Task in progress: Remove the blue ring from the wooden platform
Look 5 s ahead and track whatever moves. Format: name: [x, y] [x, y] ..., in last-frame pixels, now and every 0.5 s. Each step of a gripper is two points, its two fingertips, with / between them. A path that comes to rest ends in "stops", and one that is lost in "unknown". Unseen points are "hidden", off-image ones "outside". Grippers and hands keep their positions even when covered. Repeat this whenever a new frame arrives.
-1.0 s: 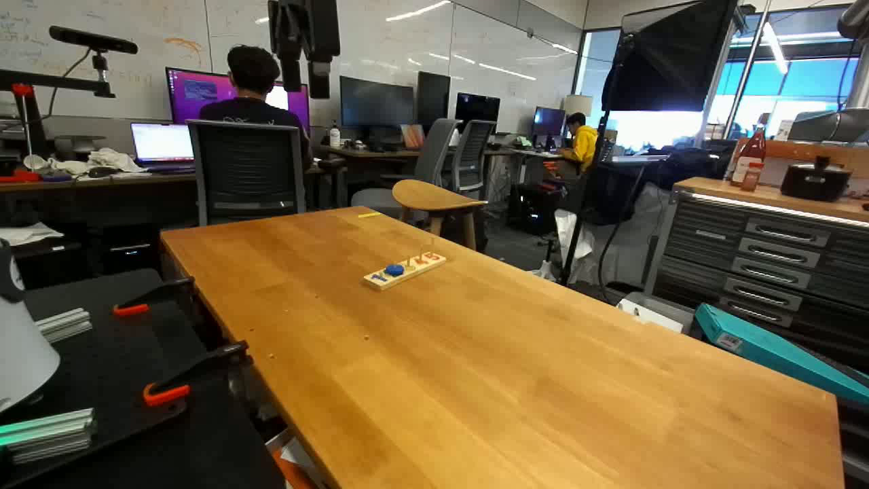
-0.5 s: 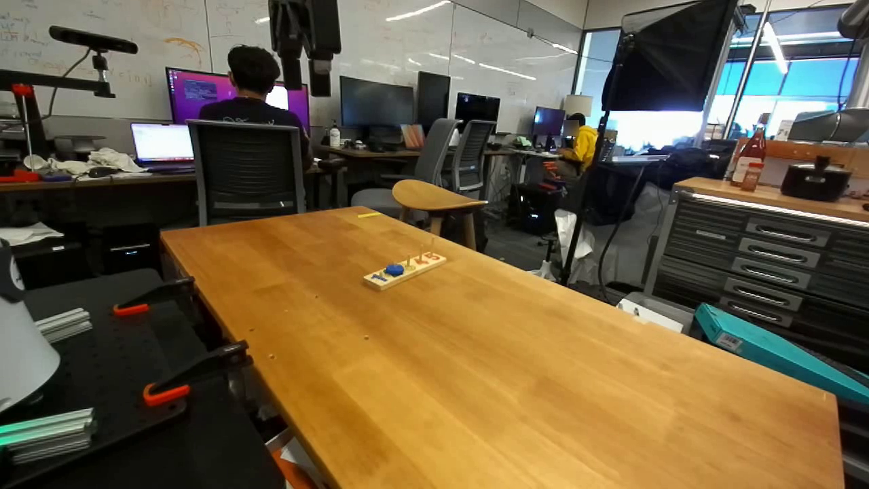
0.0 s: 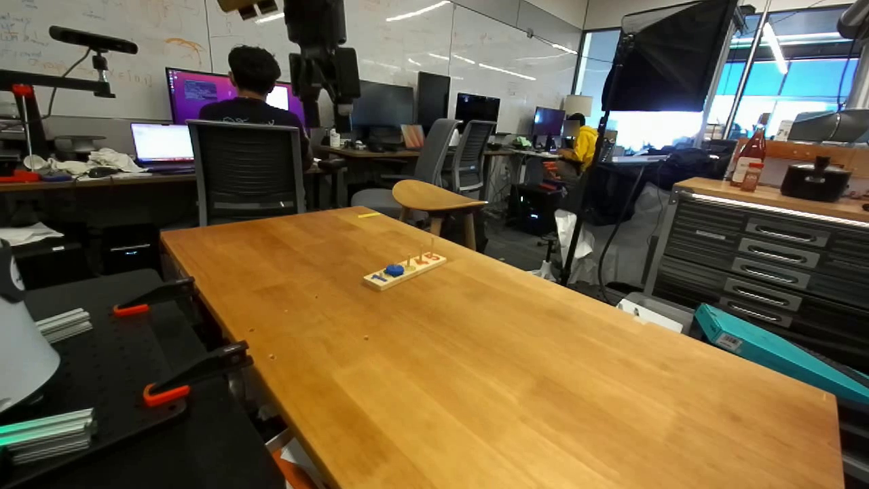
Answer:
blue ring: [394, 270] [394, 270] [394, 270] [394, 270] [394, 270] [395, 269] [395, 269] [393, 267] [398, 255] [405, 242] [441, 253]
gripper: [344, 134]/[315, 129] [376, 186]/[349, 180] [402, 233]/[376, 223] [408, 261]/[383, 250] [406, 277]/[382, 266] [406, 276]/[386, 267] [408, 272]/[383, 261] [401, 271]/[388, 264] [400, 269]/[388, 264] [407, 246]/[395, 242] [452, 256]/[440, 251]

